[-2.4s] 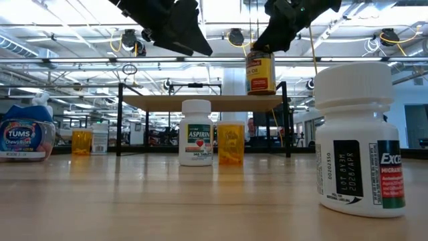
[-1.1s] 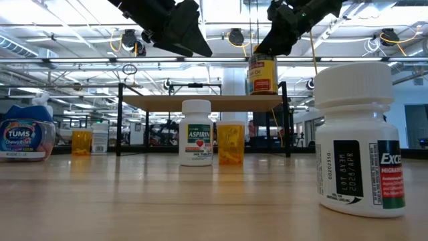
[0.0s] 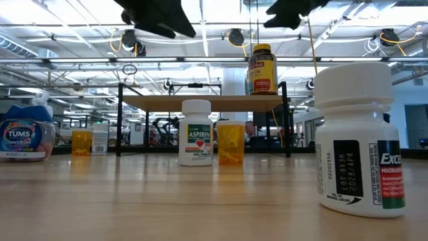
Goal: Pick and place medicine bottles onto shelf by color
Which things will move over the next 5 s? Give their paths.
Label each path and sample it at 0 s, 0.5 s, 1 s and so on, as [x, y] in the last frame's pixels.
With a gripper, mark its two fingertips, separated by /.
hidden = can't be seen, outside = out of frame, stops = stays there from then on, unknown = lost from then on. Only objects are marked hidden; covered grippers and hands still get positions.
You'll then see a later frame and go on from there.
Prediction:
plain amber pill bottle: [231, 143] [231, 143] [231, 143] [231, 143] [230, 143] [230, 143] [235, 92] [233, 85] [232, 88] [228, 79] [226, 74]
robot's left gripper: [175, 36]/[194, 35] [181, 41]/[198, 31] [185, 72]/[207, 63] [184, 75]/[204, 68] [185, 75]/[206, 68] [202, 71]/[221, 57] [221, 80]/[240, 72] [229, 78]/[244, 68] [231, 77]/[241, 71] [225, 74]/[236, 68] [216, 66]/[224, 63]
robot's right gripper: [265, 13]/[263, 25] [273, 26]/[264, 40] [251, 84]/[245, 90] [226, 120]/[224, 120] [233, 136]/[230, 136] [234, 137]/[231, 136] [240, 85]/[236, 89] [240, 77]/[235, 80] [238, 79]/[235, 82] [253, 83]/[254, 88] [284, 67]/[278, 74]

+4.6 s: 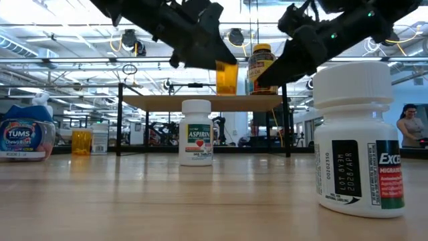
plain amber pill bottle: [227, 76] [225, 73] [224, 70] [229, 80] [231, 90] stops
robot's left gripper: [224, 67]/[234, 61] [215, 66]/[223, 62] [214, 59]/[221, 55] [231, 79]/[238, 76] [229, 86]/[236, 83] [228, 87]/[237, 83] [215, 72]/[225, 69] [200, 58]/[210, 58] [183, 69]/[193, 69] [178, 81]/[188, 82] [179, 81]/[189, 82]
robot's right gripper: [259, 80]/[260, 85] [288, 63]/[281, 70] [301, 43]/[296, 58] [301, 48]/[298, 63] [304, 67]/[305, 74] [306, 70]/[307, 76] [315, 78]/[317, 81] [329, 108]/[338, 107] [329, 115]/[341, 114] [326, 123]/[339, 122] [328, 127]/[342, 125]

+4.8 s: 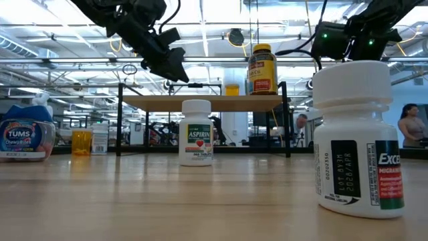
robot's left gripper: [178, 81]/[189, 82] [179, 81]/[189, 82] [180, 81]/[189, 82] [177, 82]/[187, 84] [175, 81]/[185, 85] [176, 78]/[185, 83] [173, 73]/[182, 78] [173, 72]/[182, 77] [171, 73]/[180, 79] [171, 74]/[180, 80] [175, 70]/[183, 75]
robot's right gripper: [329, 129]/[342, 126] [340, 134]/[348, 131] [341, 123]/[337, 119] [359, 147]/[351, 136] [377, 142]/[380, 132] [370, 149]/[376, 146] [345, 122]/[352, 114] [358, 137]/[338, 127] [358, 149]/[332, 142] [357, 155]/[342, 150] [356, 150]/[341, 144]

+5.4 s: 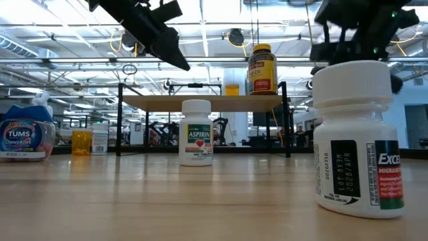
pink bottle with white cap: hidden [271, 32] [261, 33] [252, 33] [242, 34] [235, 46] [232, 49] [233, 49] [234, 49] [229, 45] [225, 48]
robot's left gripper: [183, 66]/[190, 69] [212, 51]/[213, 42] [236, 54]/[237, 44] [249, 50]/[249, 36] [248, 51]/[248, 44] [239, 61]/[242, 58] [235, 63]/[239, 61] [236, 61]/[240, 59] [236, 62]/[240, 59] [226, 58]/[235, 54] [205, 58]/[212, 57]
robot's right gripper: [328, 118]/[318, 114] [271, 6]/[265, 18] [259, 7]/[253, 22] [251, 14]/[247, 29] [243, 9]/[238, 24] [248, 20]/[246, 33] [253, 14]/[254, 23] [238, 31]/[239, 37] [236, 30]/[235, 38] [244, 0]/[246, 7] [219, 48]/[223, 49]

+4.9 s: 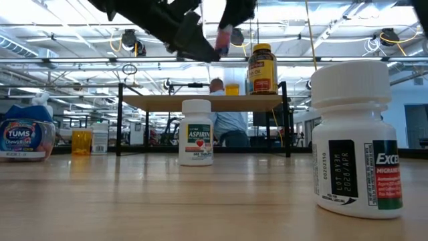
pink bottle with white cap: [224, 39] [227, 84] [229, 86] [231, 87] [233, 88] stops
labeled amber pill bottle: hidden hidden hidden hidden hidden hidden hidden hidden hidden [404, 116] [364, 66]
robot's left gripper: [211, 60]/[219, 59] [191, 57]/[198, 55] [188, 60]/[195, 59] [188, 60]/[195, 59] [188, 58]/[195, 57] [189, 24]/[195, 15] [210, 0]/outside [224, 16]/outside [221, 21]/[232, 4] [236, 28]/[244, 14] [291, 52]/[301, 45]
robot's right gripper: [220, 33]/[223, 35] [223, 76]/[226, 77] [227, 84]/[232, 87] [231, 71]/[236, 73] [217, 29]/[221, 34] [265, 22]/[258, 37] outside/[414, 105] outside outside outside/[420, 130] [355, 57]/[340, 82]

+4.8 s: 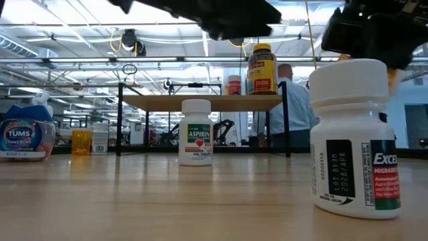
labeled amber pill bottle: [370, 70] [354, 59] [339, 47] [334, 46] [308, 3] [246, 1] hidden hidden hidden hidden [241, 24]
robot's left gripper: [271, 34]/[279, 21] [310, 56]/[322, 53] [317, 54]/[323, 50] [311, 54]/[319, 47] [292, 9]/outside [239, 8]/outside outside outside [247, 11]/outside [219, 58]/[224, 33] [179, 58]/[190, 51]
robot's right gripper: [364, 67]/[350, 91] [358, 45]/[341, 75] [337, 31]/[320, 64] [338, 22]/[310, 62] [323, 70]/[305, 76] outside outside outside outside [259, 4]/[258, 12] [223, 33]/[228, 37]

